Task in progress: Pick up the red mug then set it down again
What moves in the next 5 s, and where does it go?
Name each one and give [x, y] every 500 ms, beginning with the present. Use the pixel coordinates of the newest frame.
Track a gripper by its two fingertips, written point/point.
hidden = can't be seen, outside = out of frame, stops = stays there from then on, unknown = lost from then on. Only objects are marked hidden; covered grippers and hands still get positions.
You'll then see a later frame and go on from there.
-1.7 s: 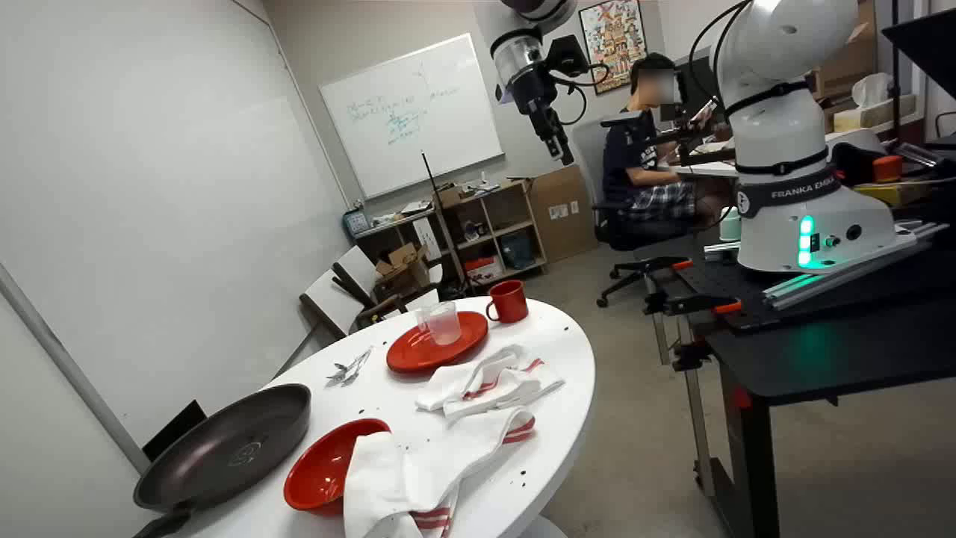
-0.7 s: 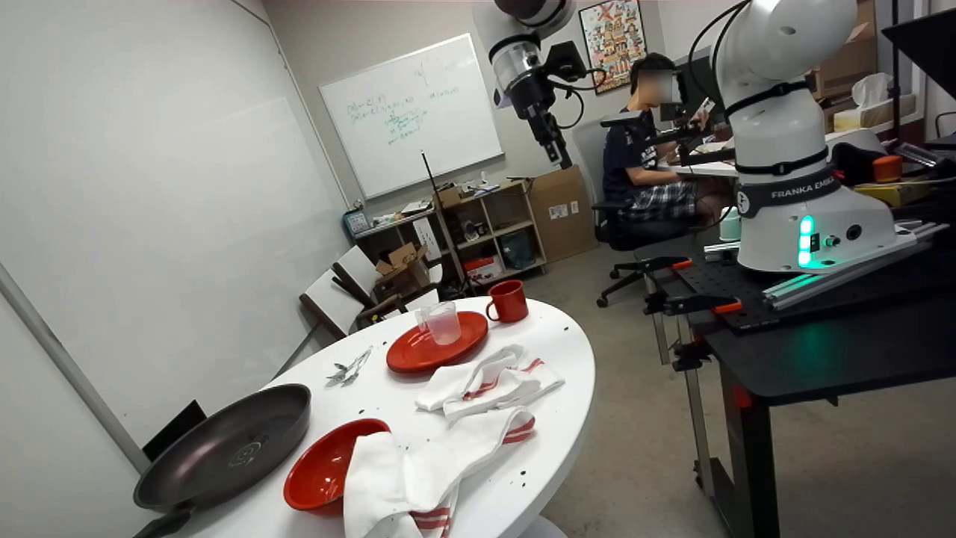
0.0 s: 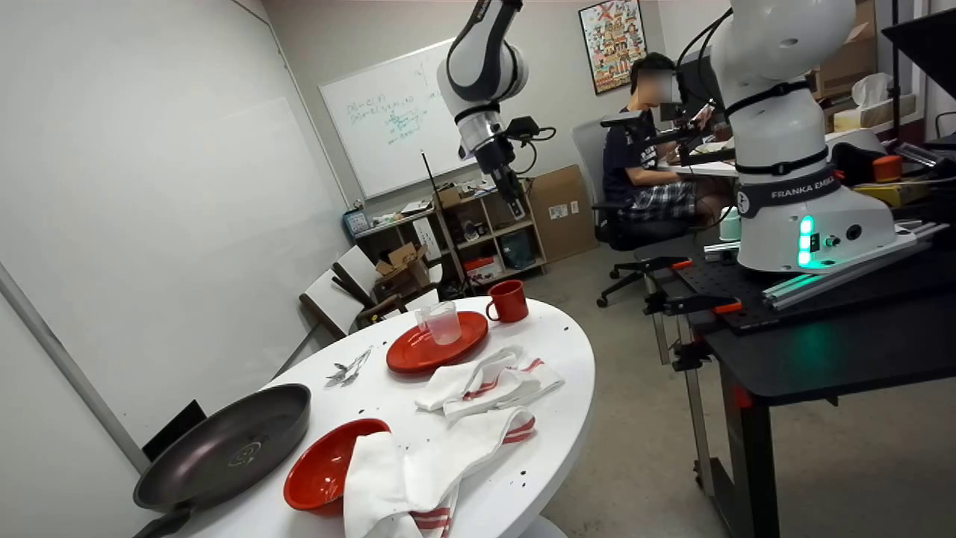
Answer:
gripper: [526, 215]/[521, 219] [505, 250]/[503, 259] [494, 261]/[496, 271] [502, 258]/[505, 269] [518, 263]/[522, 273] [520, 270]/[524, 281] [514, 282]/[518, 294] [510, 288]/[514, 300] [508, 295]/[512, 307] [508, 304]/[511, 314] [509, 310]/[509, 311]

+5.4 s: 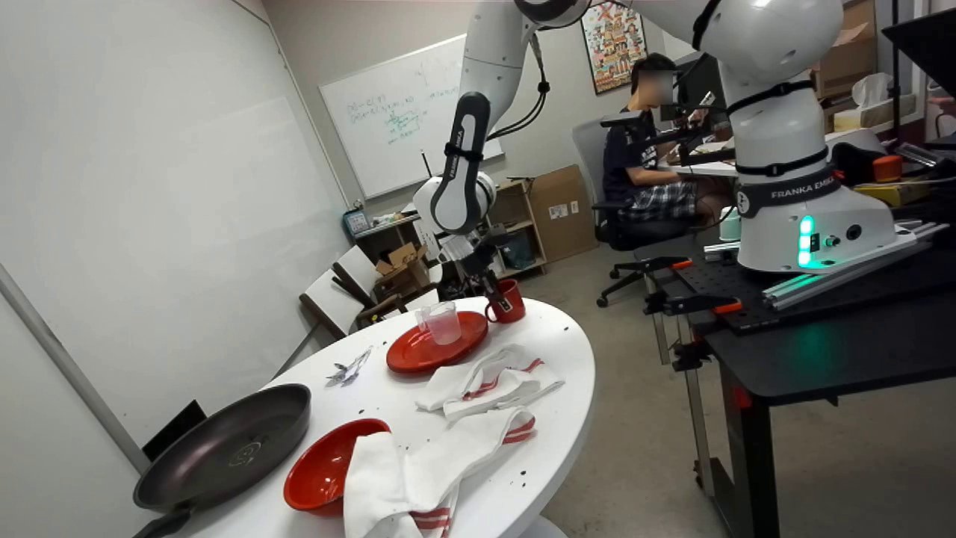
red mug: [505, 302] [487, 278] [471, 247] [471, 232] [481, 226] [485, 223] [495, 229] [514, 248] [522, 271] [521, 294] [515, 309]
gripper: [508, 309]/[508, 310] [488, 288]/[488, 289] [470, 253]/[469, 253] [470, 236]/[470, 237] [484, 233]/[484, 233] [489, 228]/[489, 228] [500, 229]/[500, 229] [525, 250]/[527, 250] [539, 275]/[540, 275] [532, 298]/[534, 298] [528, 316]/[529, 316]

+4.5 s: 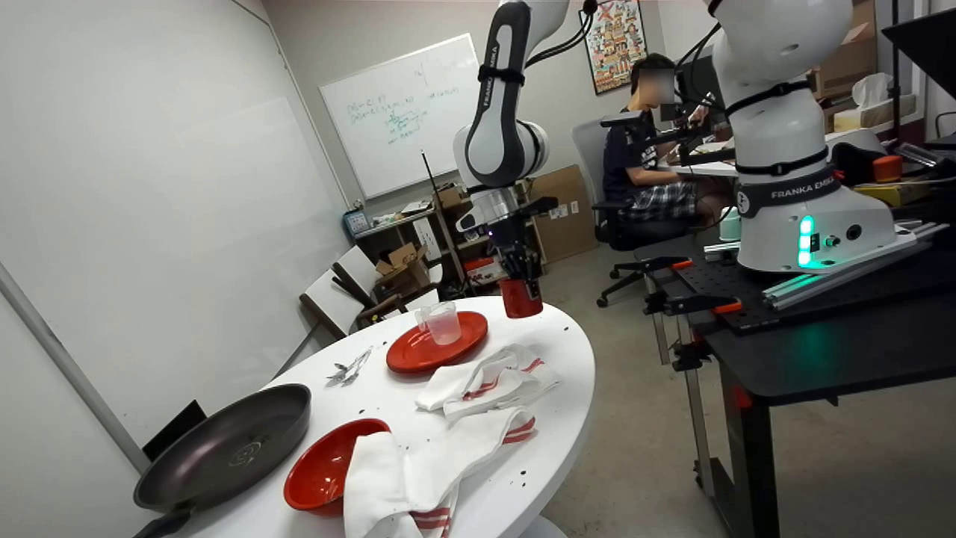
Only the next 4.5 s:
red mug: [521, 296] [515, 310] [508, 316] [503, 320] stops
gripper: [532, 300]/[534, 300] [527, 316]/[529, 316] [519, 319]/[521, 320] [515, 321]/[517, 321] [507, 318]/[519, 321] [498, 311]/[512, 315] [476, 266]/[489, 272] [472, 223]/[479, 226] [494, 196]/[502, 194] [509, 186]/[523, 181]

